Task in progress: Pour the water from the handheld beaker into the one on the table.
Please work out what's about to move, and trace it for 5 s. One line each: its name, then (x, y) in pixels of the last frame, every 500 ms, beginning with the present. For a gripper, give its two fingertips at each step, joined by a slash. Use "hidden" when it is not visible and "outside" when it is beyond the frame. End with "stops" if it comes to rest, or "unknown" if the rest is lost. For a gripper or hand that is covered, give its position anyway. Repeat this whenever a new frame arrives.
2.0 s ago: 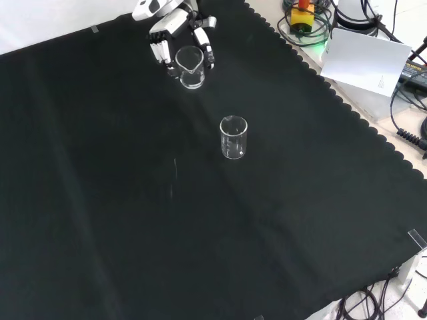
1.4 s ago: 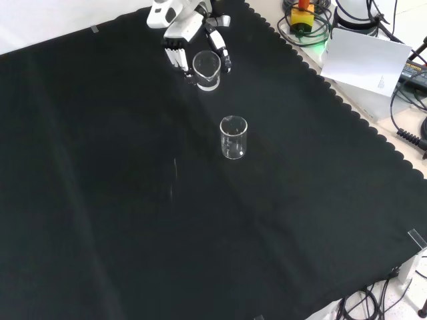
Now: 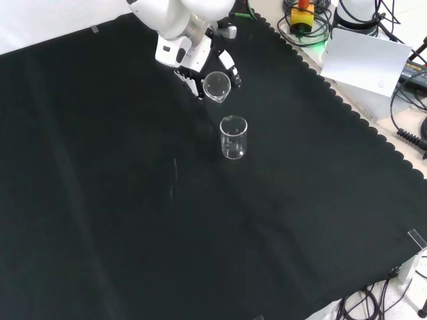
clear glass beaker: (217, 86) (221, 91) (226, 95) (228, 98) (229, 99) (230, 99) (231, 98) (234, 99) stops
robot gripper: (202, 97)/(237, 87) (206, 102)/(240, 89) (211, 107)/(245, 92) (214, 111)/(247, 95) (214, 113)/(249, 97) (215, 114)/(250, 97) (215, 114)/(250, 96) (217, 115)/(253, 97) stops

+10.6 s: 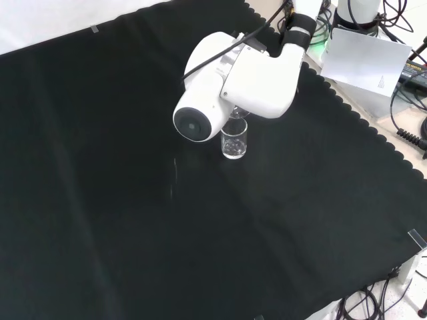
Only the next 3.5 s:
clear glass beaker: (239, 99) (239, 98) (240, 96) (238, 95) (235, 95) (233, 93) (231, 90) (229, 88)
robot gripper: (220, 113)/(258, 102) (220, 111)/(257, 98) (220, 109)/(257, 95) (218, 109)/(255, 93) (216, 108)/(253, 92) (214, 105)/(251, 89) (212, 103)/(249, 87) (211, 100)/(247, 84)

